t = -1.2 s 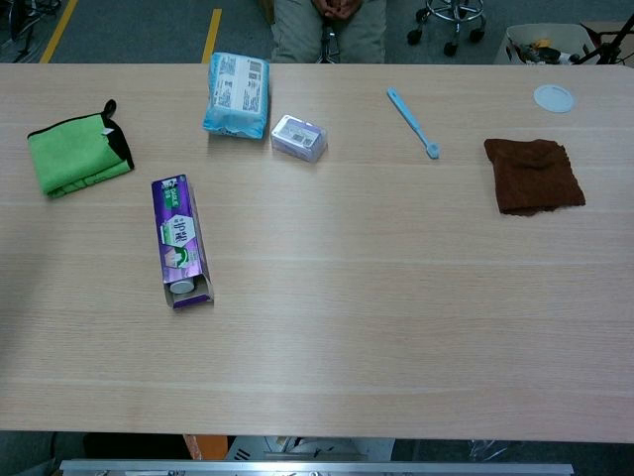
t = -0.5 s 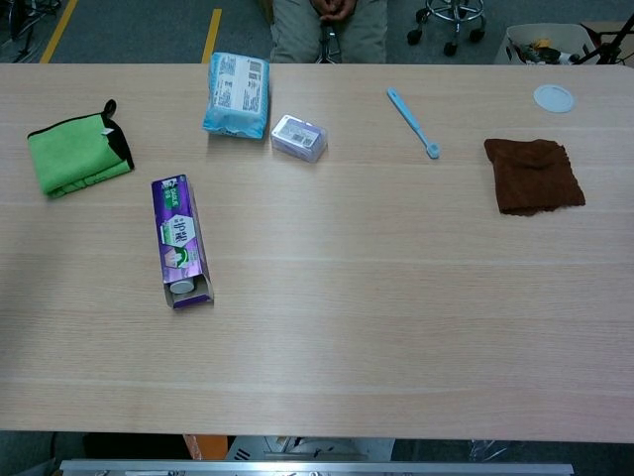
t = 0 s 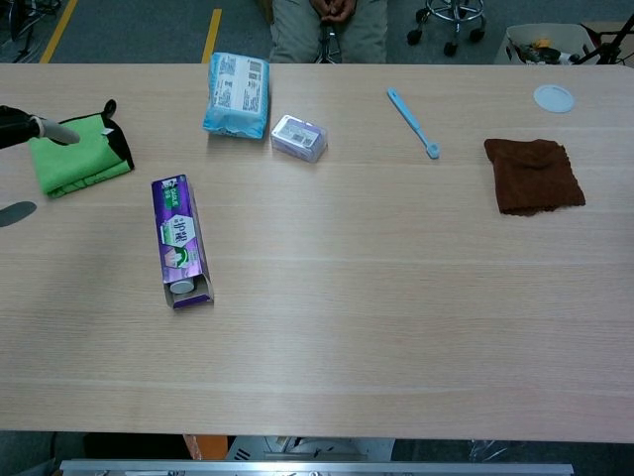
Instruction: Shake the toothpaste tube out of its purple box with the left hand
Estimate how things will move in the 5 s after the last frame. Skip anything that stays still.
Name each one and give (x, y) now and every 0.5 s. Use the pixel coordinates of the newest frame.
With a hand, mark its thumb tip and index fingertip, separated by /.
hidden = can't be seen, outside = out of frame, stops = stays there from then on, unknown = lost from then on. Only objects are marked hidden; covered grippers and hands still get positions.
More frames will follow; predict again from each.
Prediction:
purple toothpaste box: (182, 241) (182, 241) (182, 241) (182, 241) (182, 241) (181, 240) (180, 238) (174, 241) (168, 243) (179, 230) (200, 190)
purple toothpaste tube with white cap: (178, 248) (178, 248) (178, 248) (178, 248) (178, 248) (180, 246) (182, 243) (175, 246) (168, 248) (179, 236) (202, 199)
left robot hand: (35, 206)/(78, 139) (92, 221)/(156, 169) (123, 226)/(194, 191) (136, 227)/(205, 198) (138, 225)/(204, 195) (119, 226)/(183, 190) (109, 231)/(171, 190) (132, 238)/(185, 200) (141, 241)/(181, 208) (153, 229)/(191, 200) (173, 189)/(209, 157)

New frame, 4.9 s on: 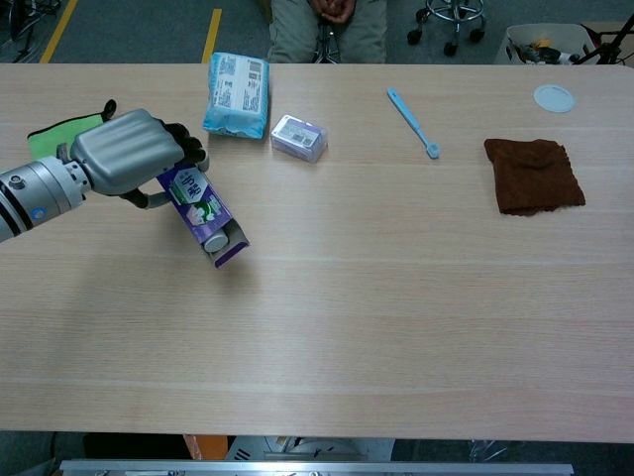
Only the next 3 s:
purple toothpaste box: (195, 198) (210, 166) (205, 141) (202, 159) (181, 218) (183, 238) (184, 243)
purple toothpaste tube with white cap: (196, 206) (221, 191) (272, 246) (291, 270) stops
left robot hand: (168, 197)/(205, 166) (183, 169)/(218, 135) (181, 155)/(215, 125) (174, 166)/(207, 136) (151, 216)/(188, 186) (147, 229)/(191, 185) (97, 197)/(130, 124)

